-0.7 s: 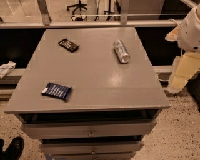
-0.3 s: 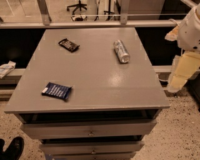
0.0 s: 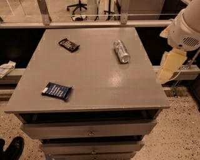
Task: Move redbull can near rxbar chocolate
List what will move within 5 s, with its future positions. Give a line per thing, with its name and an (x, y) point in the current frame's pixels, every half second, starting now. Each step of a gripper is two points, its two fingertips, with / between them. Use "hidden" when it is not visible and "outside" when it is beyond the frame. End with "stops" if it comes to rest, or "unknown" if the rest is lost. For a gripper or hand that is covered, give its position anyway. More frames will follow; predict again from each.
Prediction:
silver Red Bull can: (122, 52) (122, 52) (122, 52) (122, 52) (122, 52) (119, 50) (115, 48) (113, 46) (112, 46) (107, 43) (98, 41)
robot gripper: (160, 82)/(161, 35) (143, 70)/(154, 36) (131, 65)/(146, 38) (122, 62)/(137, 40) (112, 60)/(129, 43) (113, 58)/(126, 44) (114, 56)/(123, 46) (115, 55)/(121, 47) (113, 54)/(119, 46) (108, 51)/(115, 43) (99, 49)/(105, 42)

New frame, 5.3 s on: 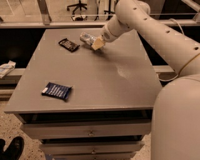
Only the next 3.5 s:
silver Red Bull can: (92, 41) (90, 42) (89, 42) (89, 43) (89, 43) stops
robot gripper: (94, 49)/(100, 42) (91, 49)/(97, 42) (89, 50)/(97, 41) (88, 50)/(97, 40) (86, 51)/(97, 38) (84, 52)/(97, 36) (92, 50)/(109, 34) (105, 47)/(126, 32)

